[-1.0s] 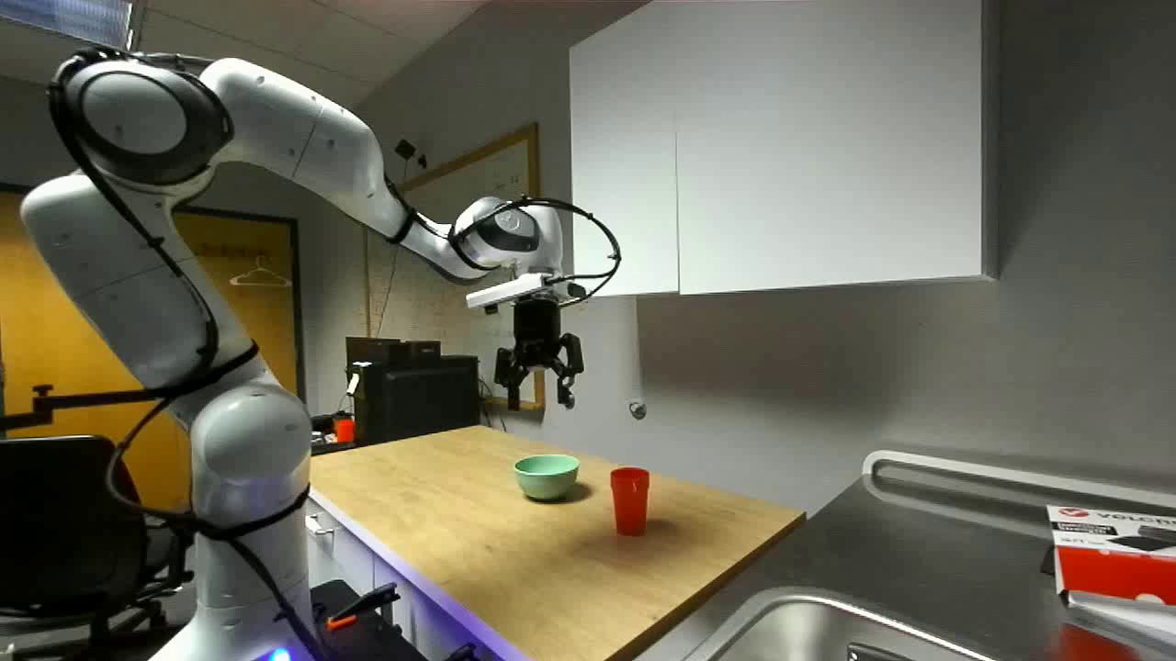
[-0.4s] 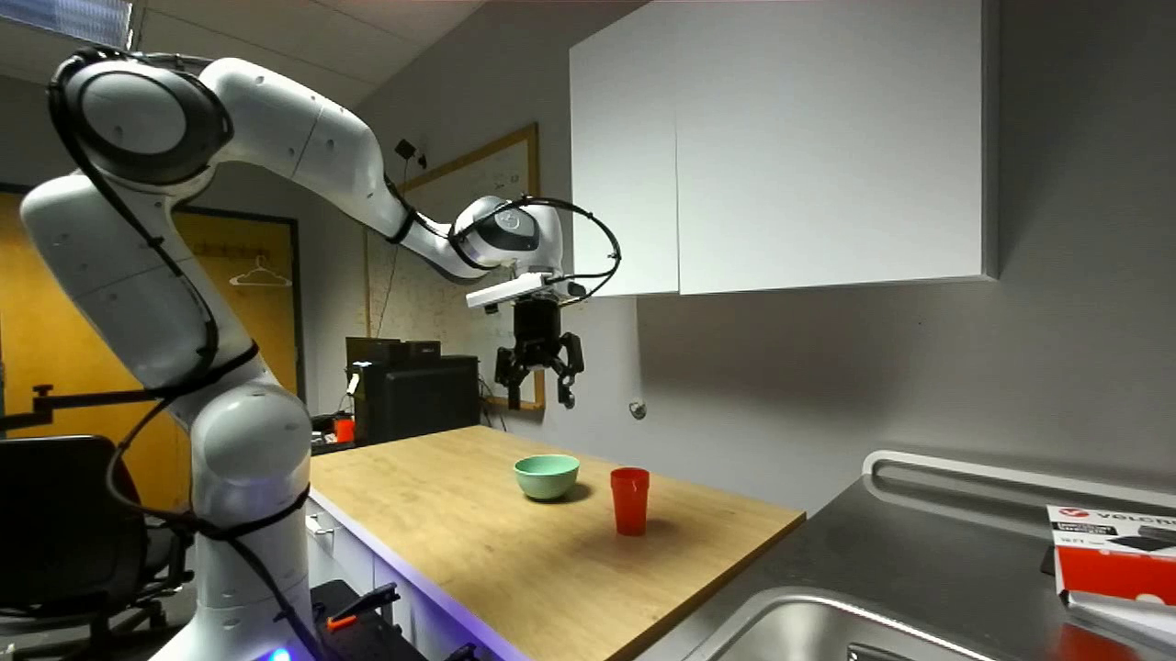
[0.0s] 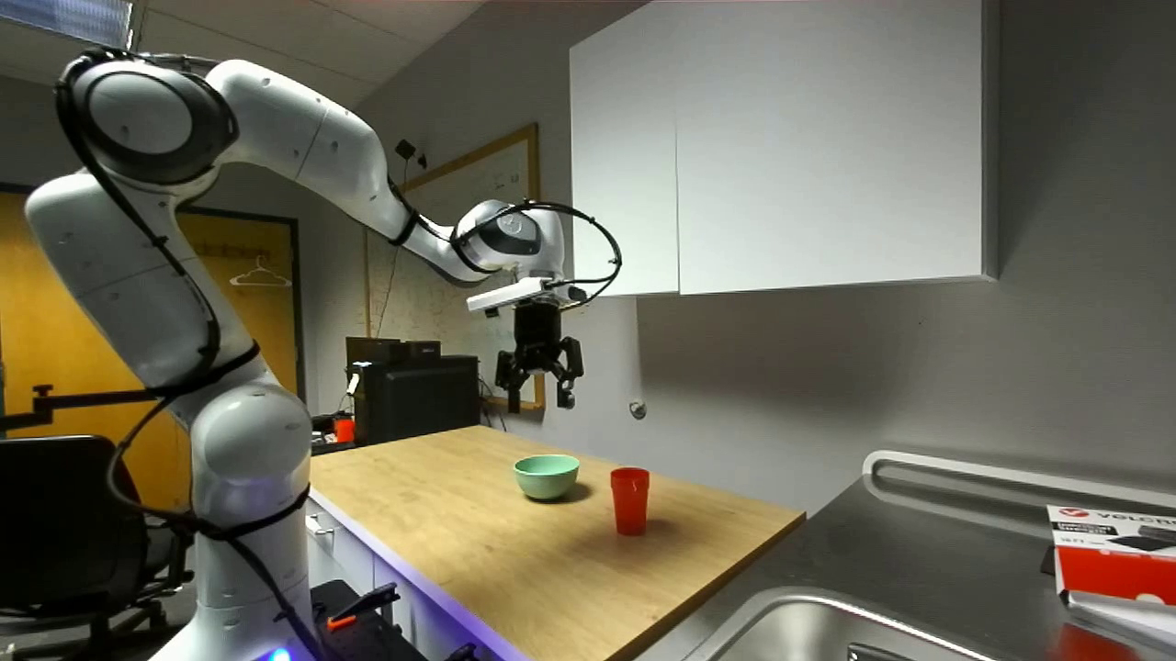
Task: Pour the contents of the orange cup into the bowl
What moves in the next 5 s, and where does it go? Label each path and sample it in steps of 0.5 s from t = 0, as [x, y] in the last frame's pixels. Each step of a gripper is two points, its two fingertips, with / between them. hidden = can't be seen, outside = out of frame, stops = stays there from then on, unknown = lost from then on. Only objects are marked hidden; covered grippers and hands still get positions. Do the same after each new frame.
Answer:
orange plastic cup: [630, 501] [630, 501] [630, 501] [630, 501] [630, 501] [636, 501] [641, 494] [626, 460] [587, 438] [562, 437] [561, 445]
gripper: [563, 406]/[517, 413] [581, 424]/[539, 427] [613, 443]/[576, 437] [645, 468]/[612, 457] [666, 494]/[634, 478] [665, 516]/[645, 505] [657, 497]/[655, 496] [641, 451]/[639, 451] [593, 423]/[591, 424] [568, 417]/[566, 419] [562, 425]/[561, 427]

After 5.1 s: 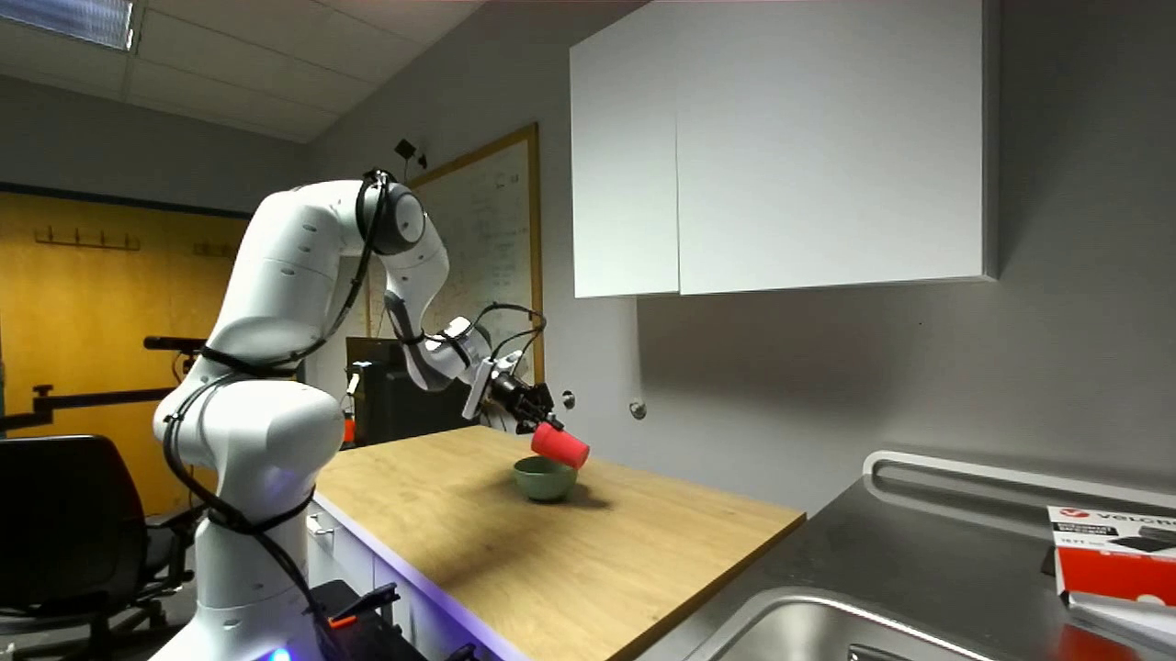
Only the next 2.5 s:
orange plastic cup: [560, 446] [561, 442] [565, 432] [562, 423] [560, 409] [559, 402]
gripper: [561, 426]/[560, 428] [558, 422]/[558, 425] [558, 413]/[558, 416] [551, 408]/[552, 411] [549, 395]/[550, 398] [544, 385]/[546, 387]

